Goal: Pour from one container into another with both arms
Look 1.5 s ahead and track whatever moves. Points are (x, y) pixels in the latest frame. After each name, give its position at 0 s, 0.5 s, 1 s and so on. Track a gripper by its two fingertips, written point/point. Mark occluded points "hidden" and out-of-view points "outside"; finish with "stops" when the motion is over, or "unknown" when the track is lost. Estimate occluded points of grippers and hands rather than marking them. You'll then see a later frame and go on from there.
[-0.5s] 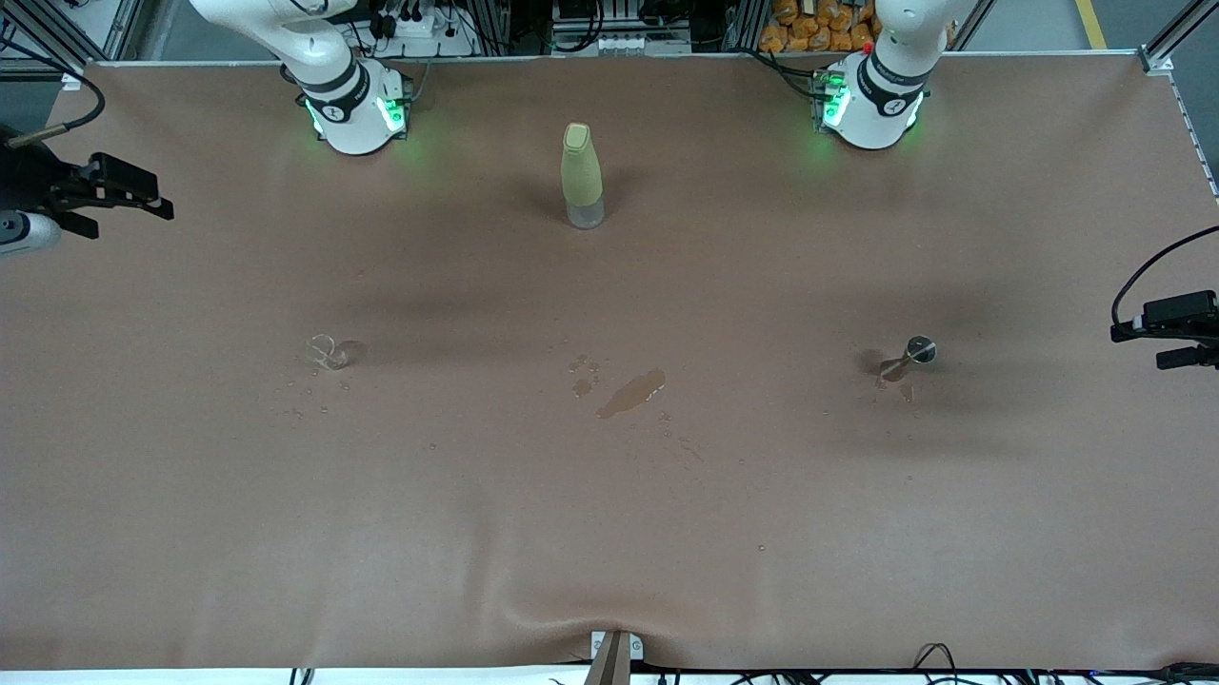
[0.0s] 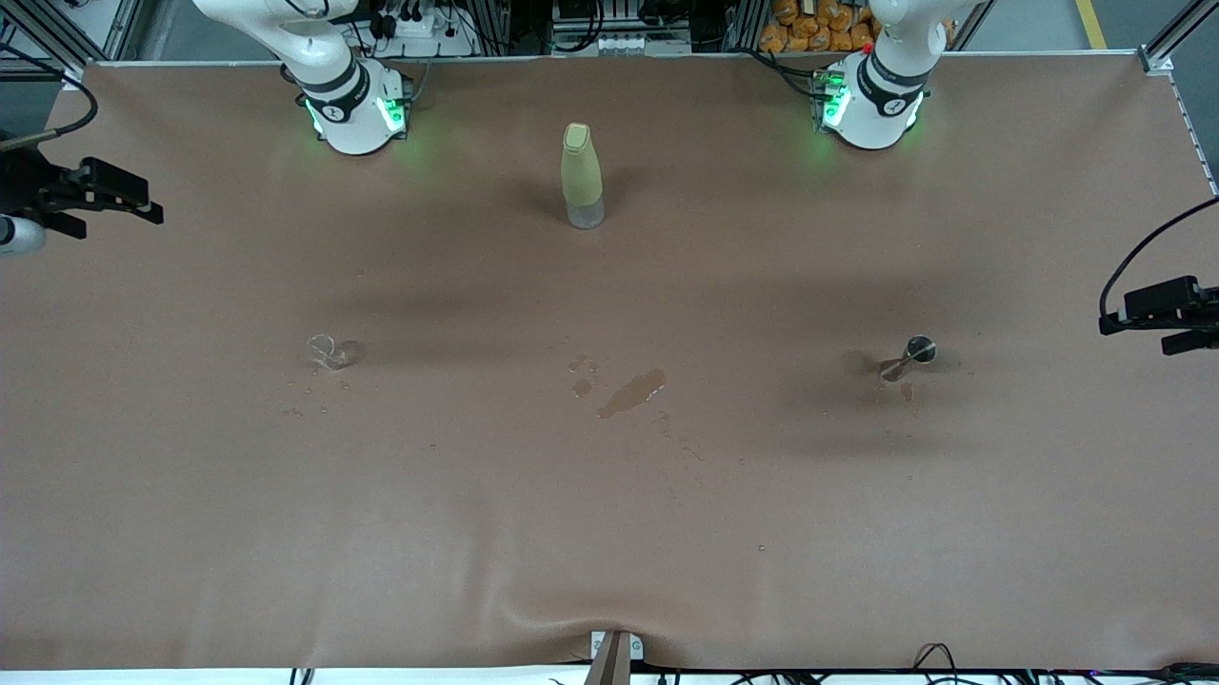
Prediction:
robot's left gripper: (1104, 329)/(1162, 346) (1059, 310)/(1127, 316) (1049, 265)/(1133, 272) (1059, 231)/(1142, 236)

